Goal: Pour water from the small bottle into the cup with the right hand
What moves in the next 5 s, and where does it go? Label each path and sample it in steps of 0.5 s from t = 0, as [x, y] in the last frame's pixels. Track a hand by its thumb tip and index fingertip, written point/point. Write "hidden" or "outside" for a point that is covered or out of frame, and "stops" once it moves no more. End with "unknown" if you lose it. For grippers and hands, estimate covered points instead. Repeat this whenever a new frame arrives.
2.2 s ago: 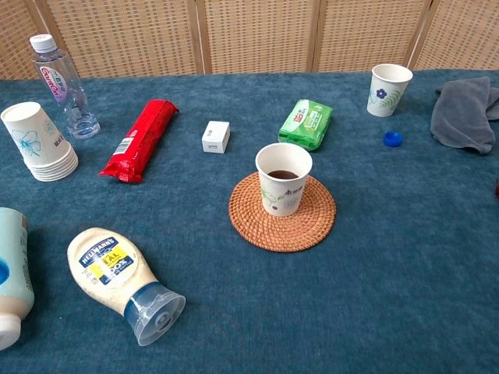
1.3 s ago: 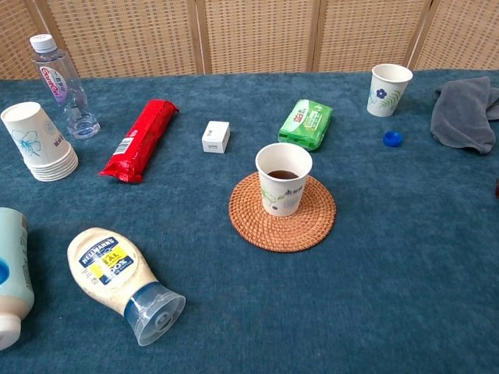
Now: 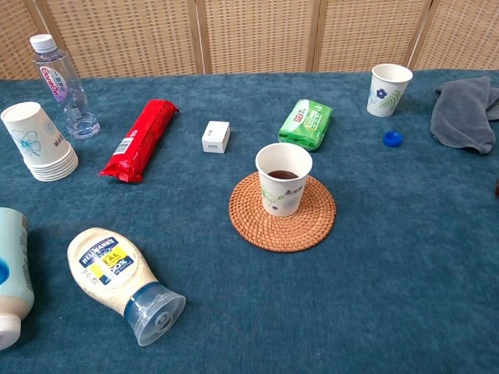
small clear bottle of brown drink: [497, 189] [497, 189] [497, 189] [497, 189] [497, 189] [497, 191] [497, 192] [496, 193] [493, 193] [491, 185] [484, 164]

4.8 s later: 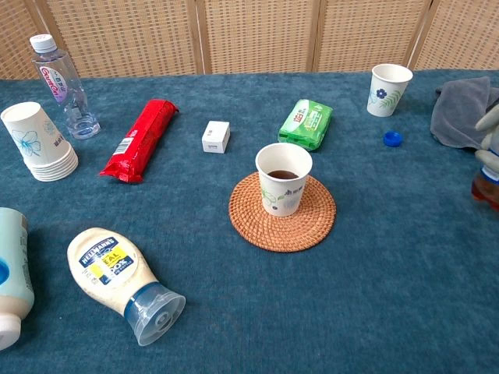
small clear bottle of brown drink: [488, 175] [476, 142] [438, 134] [405, 134] [381, 136] [369, 138] [372, 138] [358, 136] [350, 134] stops
right robot hand: [477, 154]/[477, 128] [441, 147]/[439, 119] [400, 146]/[397, 119] [369, 150]/[363, 122] [348, 153]/[339, 124] [342, 154]/[331, 125] [352, 160]/[334, 131] [338, 161]/[320, 131] [332, 157]/[312, 129] [330, 157]/[309, 129] [328, 157]/[305, 130]

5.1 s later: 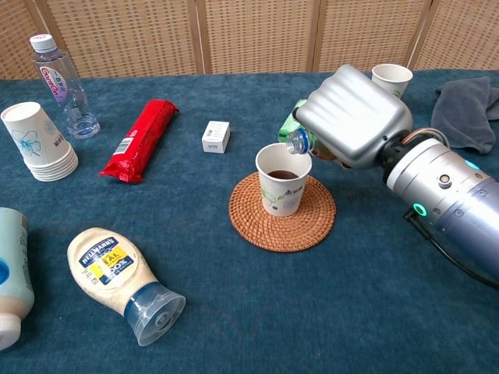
small clear bottle of brown drink: [346, 133] [352, 130] [354, 122] [354, 122] [354, 123] [354, 121] [355, 114] [354, 113] [350, 116] [358, 112] [377, 104]
right robot hand: [327, 157]/[304, 130] [333, 154]/[306, 129] [337, 150]/[307, 123] [337, 152]/[306, 126] [337, 156]/[305, 132] [336, 155]/[305, 131] [335, 149]/[304, 126] [335, 149]/[304, 126] [328, 148]/[300, 122] [333, 138]/[312, 109] [349, 122]/[337, 90]

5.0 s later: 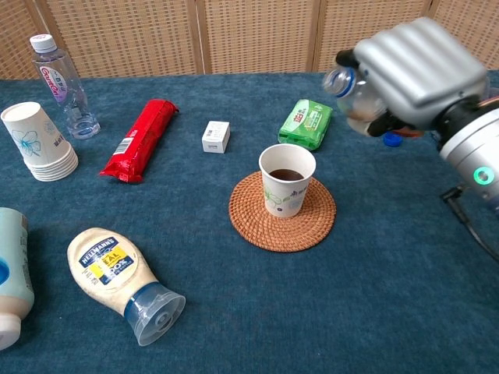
small clear bottle of brown drink: [377, 104] [451, 71] hidden hidden hidden hidden hidden hidden hidden hidden hidden
right robot hand: [349, 122]/[337, 90] [413, 86]/[413, 58] outside outside outside outside outside outside outside outside outside

